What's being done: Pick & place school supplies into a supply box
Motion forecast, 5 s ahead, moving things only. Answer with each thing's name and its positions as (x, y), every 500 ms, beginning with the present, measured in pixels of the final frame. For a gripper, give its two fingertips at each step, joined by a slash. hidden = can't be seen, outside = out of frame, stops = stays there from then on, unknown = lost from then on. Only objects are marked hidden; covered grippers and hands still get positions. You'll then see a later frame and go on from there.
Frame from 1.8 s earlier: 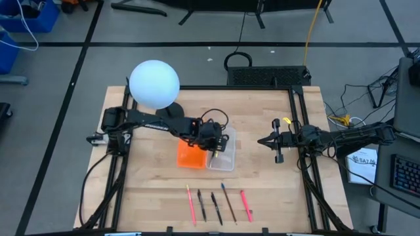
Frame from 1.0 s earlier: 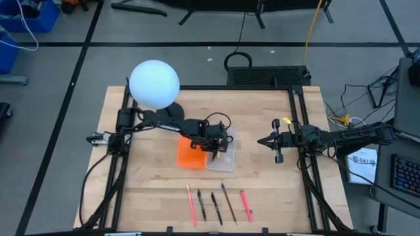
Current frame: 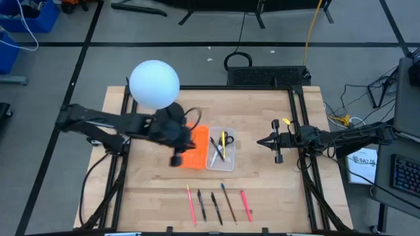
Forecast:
pink marker: (246, 206) (246, 206) (246, 206) (246, 206) (246, 206) (246, 206) hidden hidden hidden (240, 195) (232, 157)
robot's left gripper: (196, 145)/(196, 147) (170, 140)/(170, 140) (169, 147)/(169, 147) (170, 141)/(170, 142) (169, 135)/(169, 137) stops
robot's right gripper: (257, 141)/(257, 141) (257, 141)/(257, 141) (257, 139)/(257, 139) (254, 129)/(254, 129) (243, 171)/(243, 171) (247, 205)/(248, 204) (244, 214)/(252, 210) (246, 212)/(252, 208) (247, 207)/(248, 206) (242, 196)/(243, 196) (232, 160)/(233, 160)

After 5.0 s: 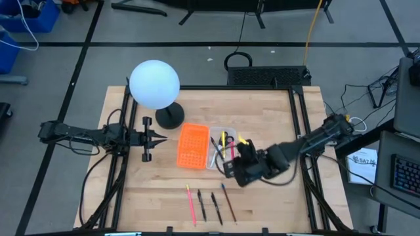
pink marker: (232, 157) (222, 144) (223, 144) (224, 146) (224, 147) stops
robot's left gripper: (167, 138)/(167, 140) (167, 138)/(167, 140) (168, 138)/(168, 140) (168, 138)/(168, 140) (168, 138)/(168, 140) (168, 139)/(168, 141) (169, 139)/(168, 141) (169, 139)/(169, 141) (169, 132)/(169, 133) (170, 128)/(170, 129) (180, 142)/(180, 143)
robot's right gripper: (232, 160)/(233, 160) (222, 147)/(223, 147) (221, 146)/(221, 146) (224, 149)/(224, 149) (224, 153)/(225, 153) (220, 151)/(223, 151) (222, 147)/(225, 146) (232, 138)/(232, 136) (249, 138)/(249, 138) (255, 143)/(255, 143) (255, 148)/(255, 148)

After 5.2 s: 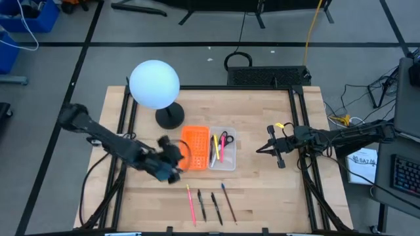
pink pencil with yellow eraser: (191, 205) (191, 205) (191, 205) (191, 205) (191, 205) (191, 205) (191, 205) (192, 202) (200, 183) (210, 156) (216, 148)
robot's left gripper: (185, 157)/(185, 157) (201, 187)/(200, 188) (194, 181)/(189, 185) (193, 184)/(187, 188) (192, 186)/(186, 190) (191, 187)/(184, 189) (188, 189)/(185, 190) (189, 186)/(187, 187) (194, 163)/(193, 164) (213, 139)/(212, 139) (218, 134)/(217, 134)

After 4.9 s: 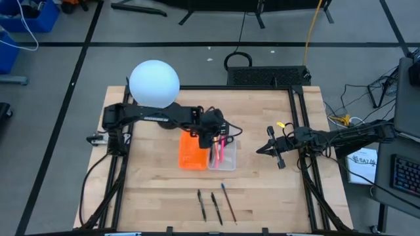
robot's left gripper: (219, 133)/(218, 133) (219, 135)/(218, 135) (217, 135)/(216, 135) (216, 134)/(215, 134) (217, 133)/(214, 134) (218, 126)/(213, 127) (179, 140)/(179, 140) (178, 144)/(178, 144) (176, 155)/(176, 155) (174, 153)/(174, 154) (175, 150)/(174, 150)
robot's right gripper: (256, 151)/(256, 151) (256, 151)/(256, 151) (256, 151)/(256, 151) (256, 152)/(256, 152) (256, 152)/(256, 152) (256, 152)/(256, 152) (255, 152)/(255, 152) (255, 151)/(255, 151) (255, 152)/(255, 152) (253, 147)/(253, 147) (242, 159)/(242, 159)

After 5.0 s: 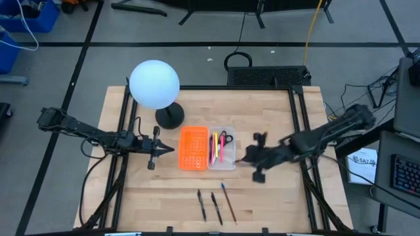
brown pencil with blue eraser: (229, 203) (229, 203) (229, 203) (229, 203) (229, 203) (234, 200) (233, 202) (220, 167) (220, 143) (224, 145) (228, 147)
robot's right gripper: (242, 159)/(242, 159) (226, 181)/(227, 180) (220, 185)/(226, 181) (220, 185)/(225, 182) (223, 188)/(228, 184) (230, 185)/(231, 185) (223, 189)/(223, 189) (212, 147)/(212, 147) (214, 125)/(214, 125) (221, 127)/(221, 127) (222, 131)/(223, 131)

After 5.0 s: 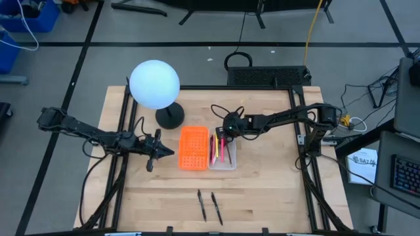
robot's left gripper: (174, 153)/(174, 154) (174, 153)/(174, 154) (174, 153)/(174, 154) (175, 143)/(175, 144) (178, 144)/(179, 145) (192, 171)/(192, 173) (209, 203)/(204, 208) (206, 211)/(197, 215) (208, 209)/(200, 212) (204, 210)/(200, 212) (199, 205)/(198, 206)
robot's right gripper: (222, 131)/(223, 131) (220, 131)/(224, 130) (221, 125)/(224, 121) (241, 126)/(241, 125) (251, 137)/(251, 137) (252, 141)/(252, 141) stops

